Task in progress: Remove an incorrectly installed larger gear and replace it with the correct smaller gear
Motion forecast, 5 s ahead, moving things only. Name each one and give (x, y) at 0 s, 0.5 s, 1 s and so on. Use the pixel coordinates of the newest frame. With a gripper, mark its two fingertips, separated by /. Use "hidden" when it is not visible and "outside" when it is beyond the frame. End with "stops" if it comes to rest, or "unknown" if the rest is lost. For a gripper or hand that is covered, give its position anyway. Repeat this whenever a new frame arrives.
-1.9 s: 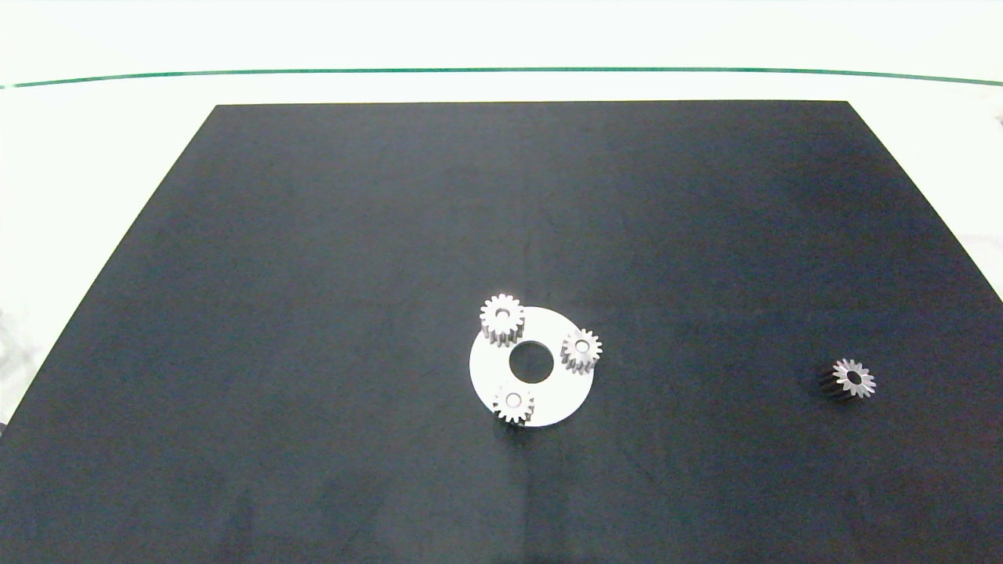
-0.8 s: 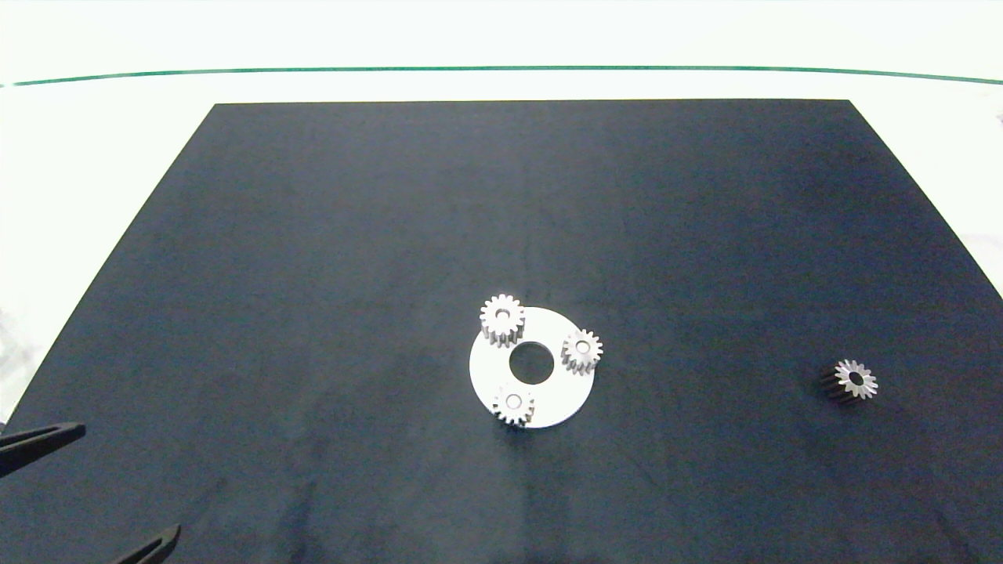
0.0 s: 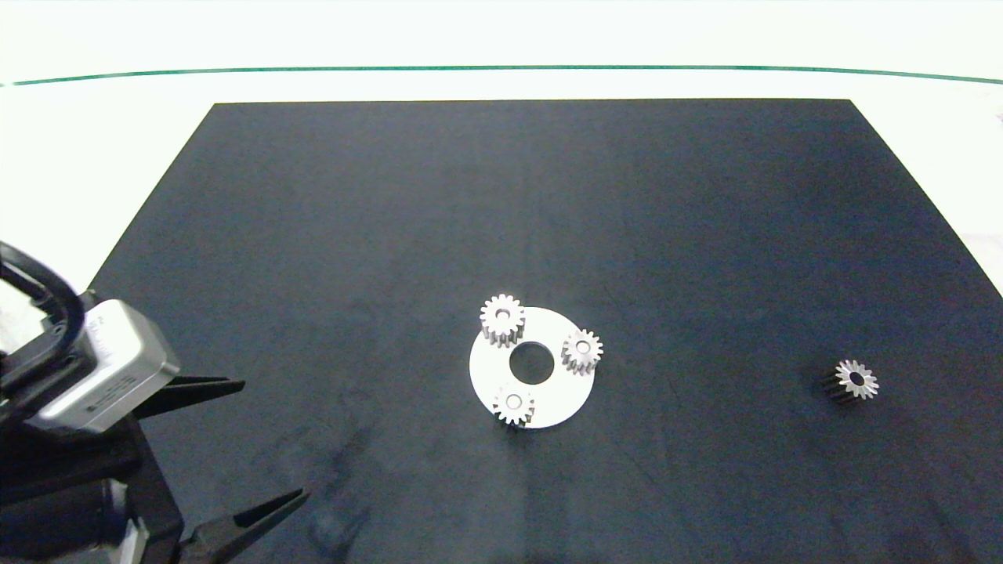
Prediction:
robot's left gripper: (235, 385)/(303, 480) (326, 320)/(398, 400) (385, 309)/(453, 378) (433, 293)/(502, 356) (455, 292)/(523, 351) (467, 295)/(532, 350) (474, 296)/(538, 348) (477, 296)/(536, 345) (481, 299)/(531, 340) (489, 303)/(529, 336) (494, 308)/(525, 333)

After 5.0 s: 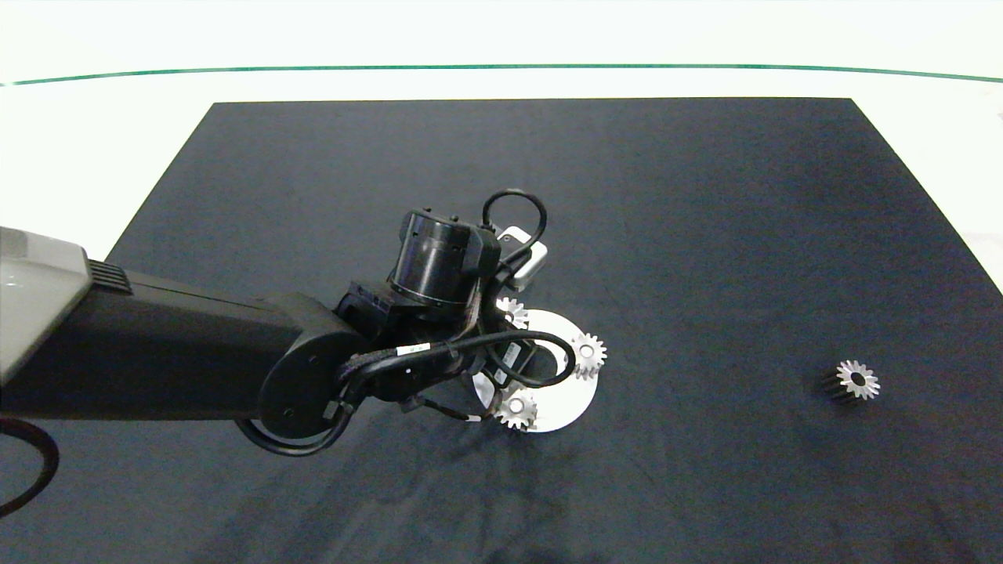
larger silver gear: (506, 323) (507, 324) (511, 323) (512, 324) (512, 325) (516, 326) (520, 327) stops
white carrier disc with gears: (536, 370) (537, 371) (539, 371) (539, 372) (539, 374) (541, 375) (545, 377) (547, 379) stops
robot's left gripper: (494, 308)/(525, 333) (497, 314)/(518, 331) (504, 318)/(516, 328) (502, 323)/(514, 333) (502, 324)/(514, 334) (508, 322)/(520, 333) (512, 316)/(524, 326) (515, 317)/(527, 328) (515, 322)/(527, 333) (515, 325)/(527, 336) (489, 307)/(551, 363)

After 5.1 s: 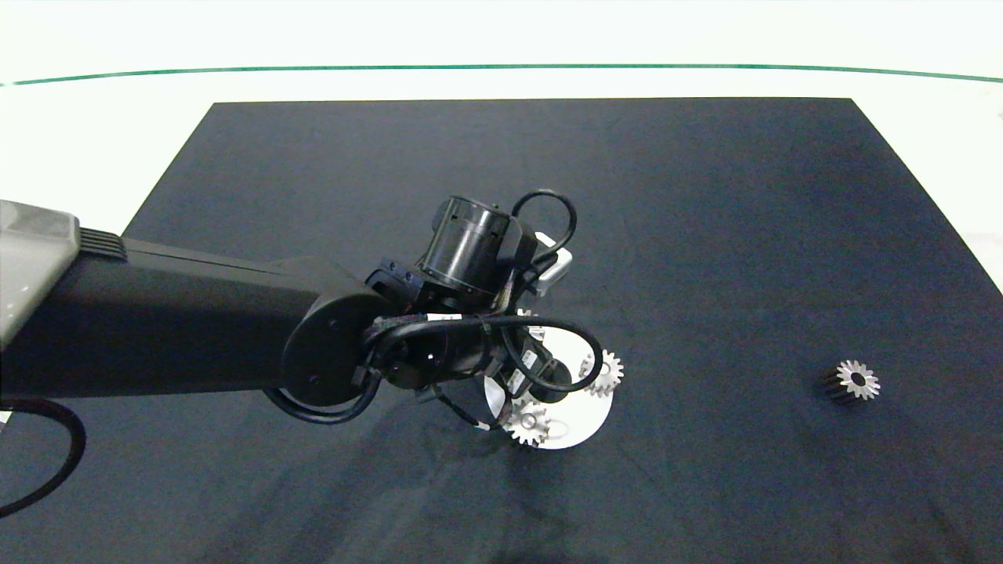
robot's left gripper: (489, 307)/(550, 363) (490, 306)/(552, 361) (493, 309)/(545, 355) (498, 314)/(540, 351) (504, 319)/(536, 348) (510, 319)/(533, 339) (514, 328)/(528, 341) (495, 313)/(557, 369) (497, 310)/(560, 366) (506, 296)/(570, 348) (503, 298)/(562, 345)

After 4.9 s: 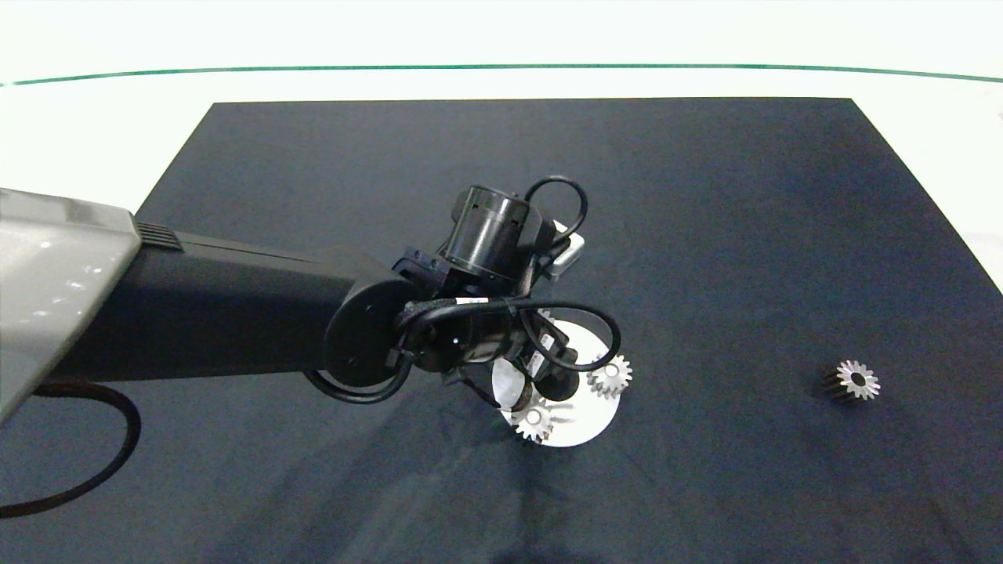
larger silver gear: (533, 331) (533, 331) (533, 331) (533, 331) (533, 331) (534, 333) (532, 331) (527, 324) (522, 317) (456, 314) (379, 311)
robot's left gripper: (503, 296)/(564, 346) (504, 303)/(556, 346) (509, 307)/(550, 341) (514, 312)/(546, 339) (520, 318)/(542, 336) (520, 324)/(540, 341) (519, 322)/(540, 339) (516, 315)/(537, 332) (507, 307)/(529, 325) (448, 274)/(471, 289) (356, 279)/(380, 292)

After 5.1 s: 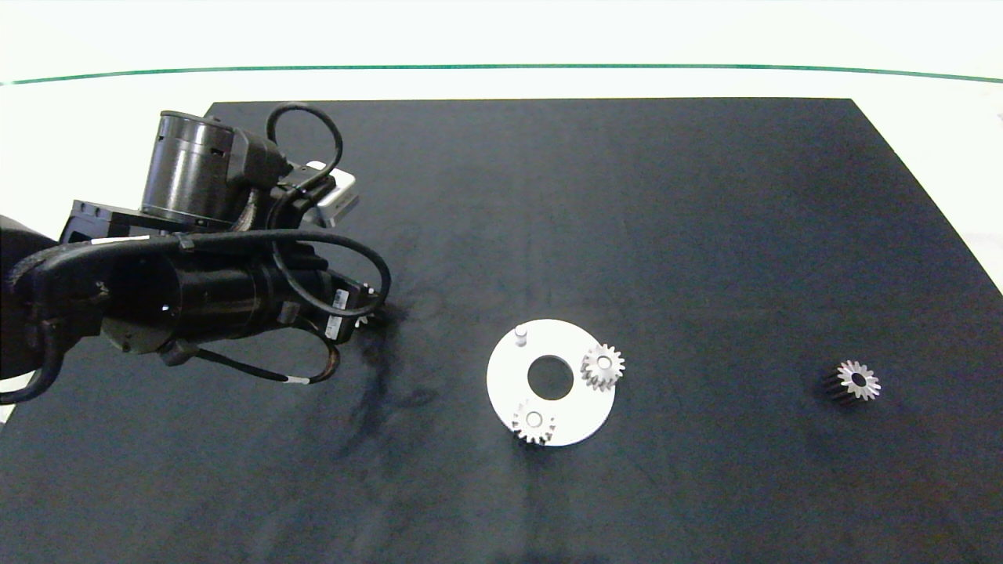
robot's left gripper: (336, 280)/(361, 292) (316, 288)/(341, 299) (276, 282)/(356, 315) (242, 292)/(329, 323) (135, 295)/(246, 316) (13, 303)/(151, 312) outside/(73, 296) outside/(64, 311) outside/(61, 321) outside/(61, 332) outside/(60, 335)
robot's right gripper: outside outside outside outside outside (945, 428)/outside (915, 392)/outside (870, 393)/(963, 392) (846, 389)/(934, 385) (834, 387)/(920, 383) (824, 382)/(906, 376)

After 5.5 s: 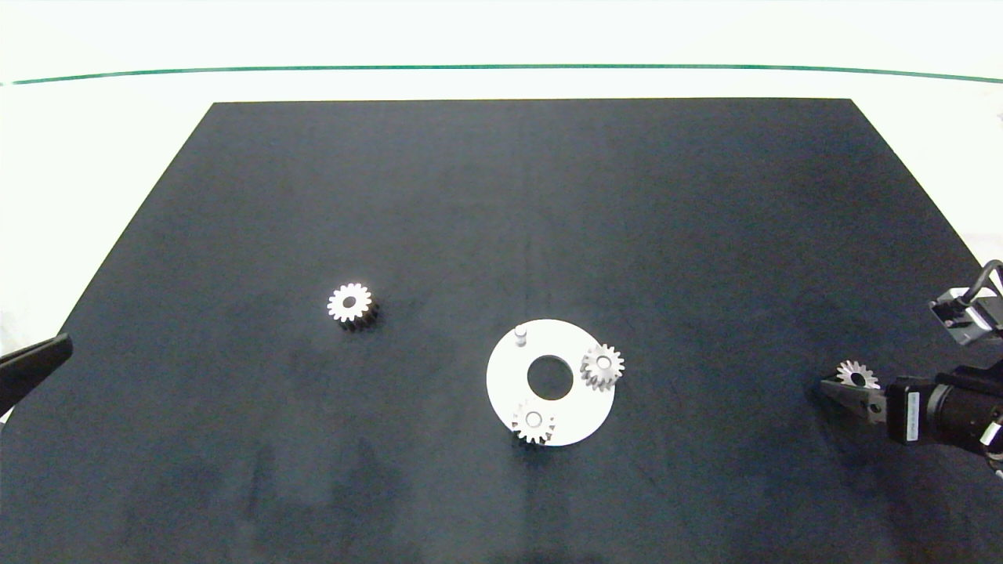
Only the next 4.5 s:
smaller silver gear: (849, 381) (850, 381) (854, 381) (857, 379) (856, 368) (855, 357) (835, 346) (786, 327) (693, 321) (625, 306)
robot's left gripper: outside/(59, 339) outside/(55, 348) outside/(54, 349) outside/(54, 350) outside/(59, 356) outside/(61, 366) outside/(42, 382) outside/(8, 388) outside outside
robot's right gripper: (828, 379)/(900, 374) (830, 379)/(888, 375) (834, 381)/(879, 378) (838, 382)/(869, 379) (843, 383)/(863, 382) (849, 368)/(866, 366) (825, 343)/(840, 338) (767, 339)/(780, 330) (675, 330)/(687, 320) (595, 313)/(607, 303)

